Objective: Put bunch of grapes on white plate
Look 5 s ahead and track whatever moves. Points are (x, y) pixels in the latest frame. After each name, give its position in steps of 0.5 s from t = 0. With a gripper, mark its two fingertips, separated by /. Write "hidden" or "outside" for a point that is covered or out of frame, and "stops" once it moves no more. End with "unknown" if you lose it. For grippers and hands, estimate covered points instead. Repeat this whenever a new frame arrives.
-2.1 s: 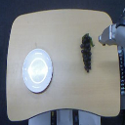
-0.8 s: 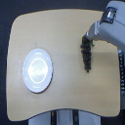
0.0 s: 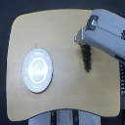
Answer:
bunch of dark grapes: (87, 51) (87, 51) (87, 51) (87, 51) (86, 51) (85, 51) (85, 50) (85, 48) (84, 42) (79, 40) (63, 45)
robot gripper: (80, 45)/(95, 46) (78, 47)/(93, 48) (77, 48)/(92, 50) (79, 48)/(91, 49) (80, 48)/(89, 49) (81, 47)/(88, 48) (82, 46)/(87, 46) (83, 44)/(87, 45) (82, 39)/(87, 40) (76, 37)/(82, 37) (60, 42)/(65, 42)

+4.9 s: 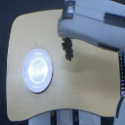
bunch of dark grapes: (67, 43) (47, 55) (40, 64) (37, 67) (38, 68) (38, 70) (40, 70) (40, 69) stops
robot gripper: (64, 39)/(69, 39) (44, 52)/(49, 51) (36, 61)/(41, 60) (34, 64)/(39, 63) (34, 65)/(39, 64) (35, 66)/(40, 65) (33, 66)/(42, 65) (31, 67)/(44, 65) (31, 59)/(46, 58) (31, 50)/(47, 51) (31, 42)/(49, 44)

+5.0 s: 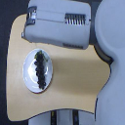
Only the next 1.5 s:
robot gripper: (31, 42)/(49, 44) (47, 33)/(66, 34) (64, 23)/(83, 25) (87, 25)/(107, 26)

